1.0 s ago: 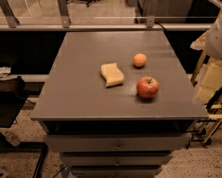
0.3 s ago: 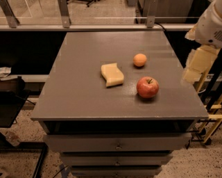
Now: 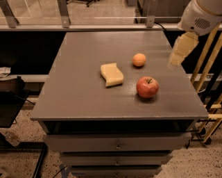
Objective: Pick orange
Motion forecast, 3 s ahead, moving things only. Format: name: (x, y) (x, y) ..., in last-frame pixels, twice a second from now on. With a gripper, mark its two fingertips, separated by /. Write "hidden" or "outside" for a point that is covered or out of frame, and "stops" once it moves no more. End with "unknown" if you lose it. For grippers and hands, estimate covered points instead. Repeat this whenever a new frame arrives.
robot gripper with yellow fingers: (171, 67)/(173, 54) (157, 62)/(158, 50) (148, 62)/(150, 51) (143, 65)/(145, 54) (138, 68)/(140, 57) (138, 67)/(140, 56) (137, 65)/(139, 56)

